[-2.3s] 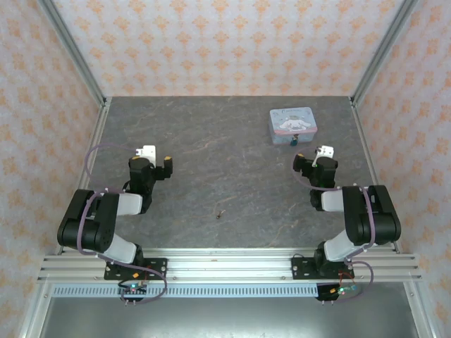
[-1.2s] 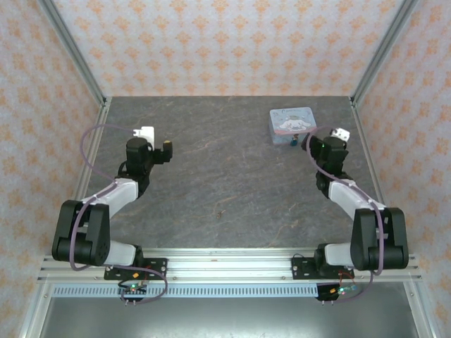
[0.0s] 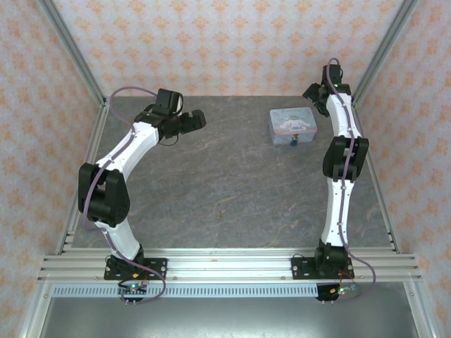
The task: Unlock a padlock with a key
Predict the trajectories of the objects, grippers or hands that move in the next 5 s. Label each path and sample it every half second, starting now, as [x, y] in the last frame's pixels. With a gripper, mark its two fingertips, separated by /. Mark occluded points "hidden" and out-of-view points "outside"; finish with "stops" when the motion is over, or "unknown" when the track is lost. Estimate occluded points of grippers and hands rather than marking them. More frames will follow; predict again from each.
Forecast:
light blue cartoon tin box: [292, 125] [275, 134] [242, 150] [228, 156] [228, 156] [228, 156] [229, 159] [231, 164] stops
small teal padlock: [294, 142] [276, 151] [241, 168] [227, 175] [227, 175] [227, 175] [228, 178] [230, 183] [230, 185] [230, 185] hidden
robot's left gripper: [182, 128]/[204, 121] [186, 129]/[208, 123] [185, 148]/[207, 141] [192, 149]/[212, 142] [195, 148]/[215, 141] [203, 146]/[223, 139] [210, 159]/[229, 152] [210, 167]/[230, 160] [200, 158]/[221, 151] [187, 172]/[208, 163] [178, 176]/[200, 166]
robot's right gripper: [306, 97]/[322, 105] [281, 118]/[294, 124] [245, 152]/[260, 159] [251, 153]/[266, 161] [247, 140]/[261, 148] [245, 142]/[257, 150] [241, 149]/[250, 155] [243, 156]/[253, 163] [262, 140]/[282, 151] [252, 159]/[265, 162] [222, 200]/[235, 198]

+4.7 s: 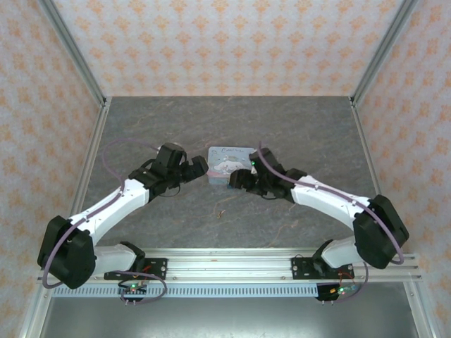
small metal keys on a ring: [221, 214] hidden hidden hidden hidden hidden hidden hidden hidden [223, 172] [219, 165]
robot's left gripper: [184, 175]/[206, 166] [172, 172]/[192, 161] [170, 171]/[189, 159] [170, 171]/[189, 159] [170, 171]/[190, 159] [172, 171]/[191, 159] [184, 176]/[204, 164] [198, 177]/[215, 163] [206, 179]/[217, 159] [221, 172]/[224, 154] [225, 168]/[225, 152]
robot's right gripper: [230, 183]/[243, 183] [212, 203]/[225, 198] [210, 215]/[220, 207] [212, 216]/[221, 209] [216, 216]/[219, 213] [219, 214]/[220, 214] [227, 207]/[227, 207] [230, 190]/[230, 190] [229, 180]/[229, 180] [222, 162]/[222, 162] [218, 158]/[218, 158]

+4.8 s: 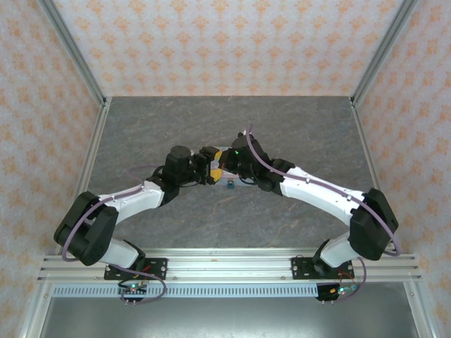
robot's left gripper: [223, 170]/[225, 154] [225, 165]/[225, 153] [224, 165]/[224, 156] [223, 163]/[223, 160] [223, 163]/[223, 162] [222, 173]/[223, 156] [225, 167]/[225, 154] [225, 162]/[225, 155] stops
robot's right gripper: [219, 158]/[219, 158] [217, 158]/[217, 158] [220, 158]/[220, 158] [221, 157]/[221, 157] [222, 156]/[222, 156] [222, 156]/[222, 156] [219, 157]/[219, 157] [219, 158]/[219, 158] [221, 157]/[221, 157] [222, 158]/[222, 158] [228, 163]/[236, 165]

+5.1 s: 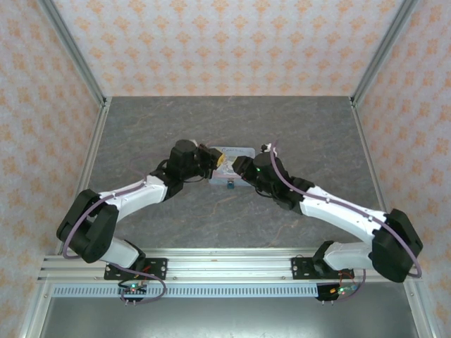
small metal keys on a ring: [224, 163] [228, 149] [230, 140] [232, 142] [233, 145] [235, 147] [234, 162] [233, 165] [235, 165] [239, 166] [239, 165]
robot's left gripper: [226, 155]/[226, 155] [231, 138]/[231, 138] [235, 131]/[235, 131] [236, 130]/[236, 130] [238, 131]/[238, 131] [232, 141]/[237, 134] [227, 148]/[234, 138] [229, 155]/[235, 150] [232, 154]/[236, 150] [225, 162]/[231, 153] [234, 161]/[240, 152]
robot's right gripper: [233, 164]/[241, 166] [245, 148]/[250, 152] [234, 142]/[237, 145] [232, 142]/[234, 145] [231, 141]/[232, 143] [236, 147]/[236, 147] [235, 160]/[235, 160] [234, 163]/[234, 163] [234, 160]/[234, 160] [246, 162]/[246, 162] [240, 164]/[240, 164]

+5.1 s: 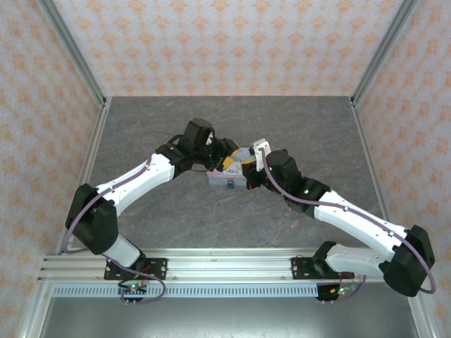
small metal keys on a ring: [240, 165] [238, 165] [237, 165] [240, 167] [241, 155] [238, 144] [238, 144] [238, 144] [237, 144] [240, 148] [243, 151]
robot's left gripper: [235, 161]/[241, 152] [241, 164]/[245, 157] [244, 161]/[244, 160] [245, 162]/[245, 162] [246, 147]/[246, 147] [242, 137]/[242, 137] [241, 135]/[241, 135] [240, 137]/[240, 137] [240, 137]/[240, 137] [241, 137]/[241, 137] [233, 143]/[239, 134]
robot's right gripper: [240, 165]/[240, 165] [238, 164]/[238, 164] [238, 164]/[238, 164] [255, 156]/[267, 151] [250, 162]/[256, 168] [256, 154]/[255, 165] [239, 142]/[237, 152] [238, 141]/[236, 149] [238, 143]/[237, 148] [238, 144]/[238, 144] [245, 145]/[245, 145]

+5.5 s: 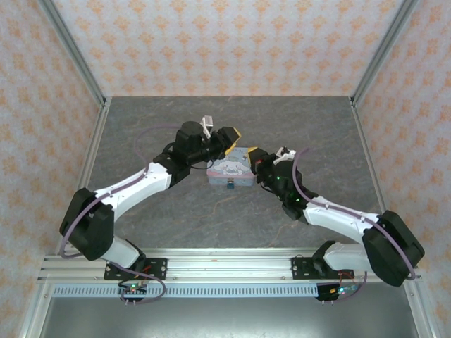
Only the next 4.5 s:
small metal keys on a ring: [245, 154] [244, 154] [244, 154] [245, 154] [245, 153] [242, 146] [239, 139] [240, 137] [243, 139] [244, 140]
robot's left gripper: [237, 143]/[243, 136] [242, 153]/[246, 148] [244, 152]/[245, 150] [246, 150]/[247, 150] [243, 151]/[243, 151] [237, 144]/[237, 144] [240, 132]/[240, 132] [241, 131]/[241, 131] [245, 135]/[245, 135] [246, 135]/[246, 135]
robot's right gripper: [246, 150]/[246, 150] [244, 150]/[244, 150] [245, 150]/[245, 150] [246, 151]/[246, 151] [267, 150]/[271, 160] [263, 150]/[276, 158] [256, 144]/[259, 150] [247, 132]/[249, 136] [241, 133]/[242, 136] [242, 136]/[243, 138]

